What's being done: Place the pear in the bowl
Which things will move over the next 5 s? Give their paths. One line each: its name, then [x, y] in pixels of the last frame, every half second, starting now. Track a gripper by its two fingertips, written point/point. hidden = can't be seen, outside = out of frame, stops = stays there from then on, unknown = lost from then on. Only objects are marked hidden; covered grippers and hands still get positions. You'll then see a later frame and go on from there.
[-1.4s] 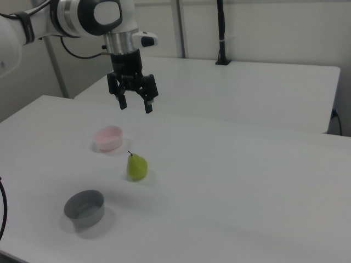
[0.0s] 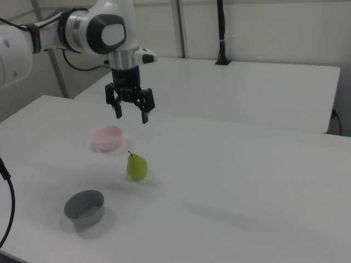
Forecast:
green pear: [137, 167] [137, 167] [137, 167] [139, 167] [138, 155] [133, 130] [125, 123] [117, 117] [108, 114] [106, 126] [105, 133]
gripper: [145, 122]/[121, 118] [152, 145]/[129, 142] [151, 163]/[128, 162] [150, 170]/[128, 169] [148, 170]/[131, 170] [141, 137]/[123, 137] [136, 130]/[120, 128] [124, 122]/[110, 121] [110, 119]/[97, 117] [110, 136]/[97, 134] [110, 138]/[97, 136]

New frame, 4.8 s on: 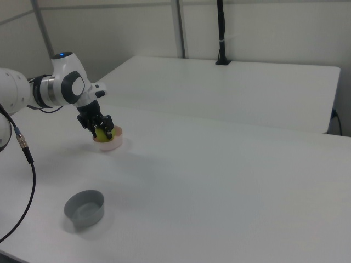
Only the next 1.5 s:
gripper: [110, 138]/[97, 136] [111, 135]/[94, 133] [112, 122]/[95, 119] [110, 110]/[91, 108]

